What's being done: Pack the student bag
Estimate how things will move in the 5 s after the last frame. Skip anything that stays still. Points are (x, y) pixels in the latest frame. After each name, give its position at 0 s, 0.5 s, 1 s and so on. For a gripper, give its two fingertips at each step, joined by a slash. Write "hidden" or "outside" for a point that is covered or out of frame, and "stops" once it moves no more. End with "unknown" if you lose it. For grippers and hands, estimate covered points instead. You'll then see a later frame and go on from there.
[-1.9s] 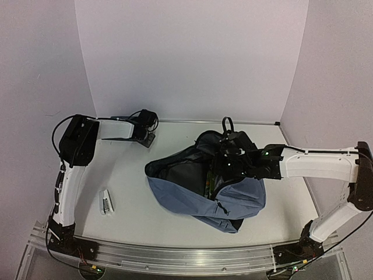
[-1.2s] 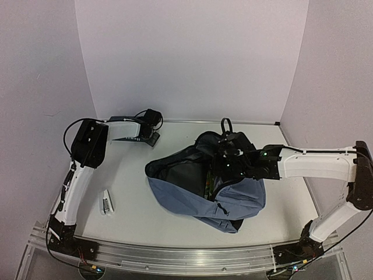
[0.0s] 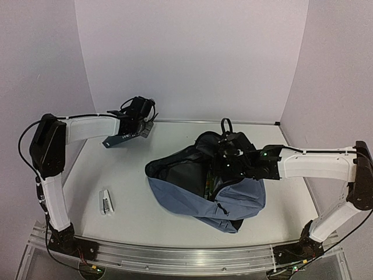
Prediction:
dark teal hardcover book: (124, 128) (140, 145) (155, 162) (150, 164) (150, 164) (150, 164) (151, 163) (153, 160) (156, 152) (160, 177) (178, 189)
robot's left gripper: (142, 125)/(142, 125) (149, 144)/(149, 144) (156, 174)/(161, 177) (131, 175)/(147, 167) (124, 183)/(133, 166) (130, 185)/(138, 168) (138, 177)/(142, 164) (141, 167)/(142, 160) (139, 142)/(142, 136) (146, 168)/(148, 164) (169, 179)/(172, 175)

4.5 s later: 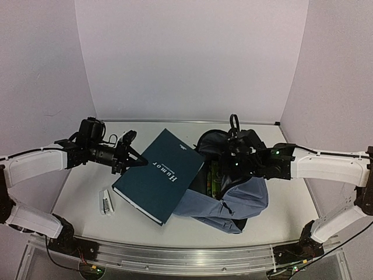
dark teal hardcover book: (159, 177) (177, 188) (191, 189) (199, 179) (198, 179) (198, 179) (199, 179) (209, 176) (218, 171) (216, 171) (214, 171)
robot's left gripper: (145, 167)/(147, 163) (168, 179)/(170, 174) (178, 182)/(181, 177) (194, 166)/(198, 161) (166, 155)/(181, 150) (152, 182)/(166, 175) (165, 192)/(175, 186) (182, 183)/(189, 178) (193, 174)/(201, 170) (165, 163)/(184, 164) (159, 181)/(174, 186)
robot's right gripper: (221, 163)/(222, 163) (217, 163)/(218, 163) (217, 162)/(218, 162) (215, 162)/(216, 162) (216, 164)/(217, 164) (215, 164)/(216, 164) (214, 164)/(215, 164) (214, 164)/(215, 164) (216, 163)/(217, 163) (217, 147)/(231, 149) (223, 153)/(241, 156)

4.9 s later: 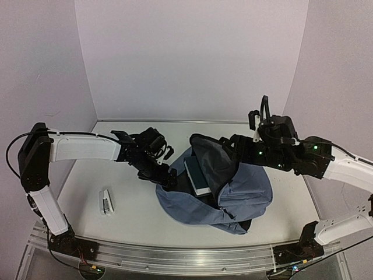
dark teal hardcover book: (214, 171) (213, 171) (206, 165) (209, 163) (213, 162) hidden hidden hidden hidden hidden hidden
blue-gray backpack: (216, 185) (216, 187) (209, 176) (213, 176) (217, 176) (212, 174) (210, 173) stops
robot's left gripper: (157, 180)/(176, 185) (162, 182)/(164, 182) (149, 164)/(149, 164) (163, 161)/(163, 161) (172, 159)/(172, 159) (165, 159)/(166, 159) (146, 155)/(154, 150) (139, 157)/(151, 148) (152, 167)/(164, 161) (162, 165)/(162, 165) (167, 165)/(167, 165)
robot's right gripper: (224, 146)/(242, 150) (229, 162)/(231, 162) (239, 152)/(240, 152) (236, 139)/(237, 140) (196, 160)/(198, 160) (177, 178)/(196, 174) (207, 200)/(223, 197) (217, 205)/(229, 203) (219, 200)/(228, 198) (215, 196)/(216, 196) (188, 189)/(189, 189)

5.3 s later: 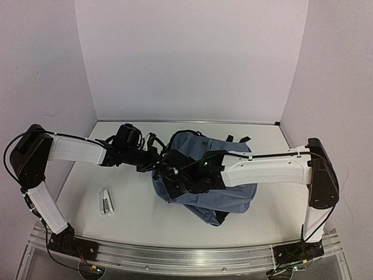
blue-gray backpack: (205, 175) (204, 175) (202, 176) (201, 176) (200, 176) (200, 176) (200, 177) (199, 178) (198, 178) stops
robot's left gripper: (167, 164)/(167, 164) (144, 154)/(154, 151) (147, 179)/(160, 179) (161, 191)/(169, 190) (167, 194)/(172, 193) (170, 194)/(170, 194) (165, 194)/(166, 193) (165, 194)/(165, 194) (162, 191)/(163, 191) (154, 187)/(156, 187) (154, 189)/(161, 189)
robot's right gripper: (173, 183)/(174, 182) (166, 191)/(173, 186) (181, 182)/(194, 176) (184, 180)/(198, 175) (185, 183)/(198, 177) (185, 187)/(197, 180) (173, 199)/(186, 187) (175, 194)/(180, 189) (175, 191)/(176, 190) (173, 191)/(174, 191) (180, 195)/(181, 194)

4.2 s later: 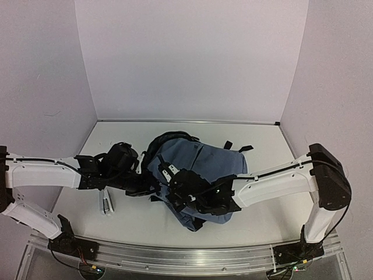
blue-gray backpack: (196, 178) (197, 179) (197, 180) (197, 180) (198, 181) (199, 181) (199, 181) (199, 181) (200, 183) (201, 186) (197, 180)
robot's left gripper: (158, 188)/(159, 188) (152, 186)/(155, 186) (154, 192)/(162, 192) (161, 190)/(161, 190) (146, 185)/(146, 185) (141, 182)/(141, 182) (144, 184)/(144, 184) (144, 183)/(144, 183) (137, 175)/(137, 175) (141, 168)/(141, 168) (138, 155)/(138, 155)
robot's right gripper: (172, 189)/(173, 188) (179, 195)/(180, 194) (180, 195)/(181, 194) (180, 195)/(181, 194) (185, 195)/(186, 195) (189, 199)/(196, 194) (158, 191)/(172, 178) (159, 192)/(163, 188) (166, 199)/(167, 198) (178, 201)/(179, 200) (185, 212)/(200, 203)

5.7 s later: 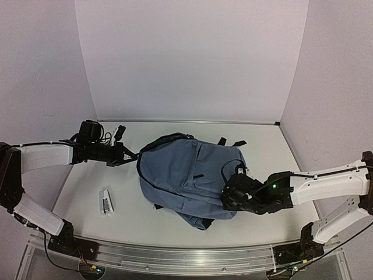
blue-gray backpack: (192, 178) (194, 170) (195, 169) (195, 169) (195, 170) (195, 172) (194, 176) (193, 179) (192, 178) (194, 179) (194, 181)
robot's left gripper: (137, 157)/(137, 157) (153, 177)/(153, 177) (162, 178)/(162, 178) (163, 177)/(163, 177) (162, 178)/(162, 178) (152, 174)/(152, 174) (136, 163)/(136, 163) (142, 157)/(142, 157) (145, 154)/(145, 154) (144, 157)/(144, 157) (142, 159)/(142, 159)
robot's right gripper: (223, 197)/(239, 198) (235, 164)/(246, 166) (214, 148)/(233, 142) (172, 189)/(184, 177) (163, 192)/(167, 186) (170, 192)/(171, 191) (175, 205)/(176, 204) (186, 210)/(188, 210) (158, 197)/(176, 186) (147, 181)/(157, 175) (157, 185)/(158, 184)

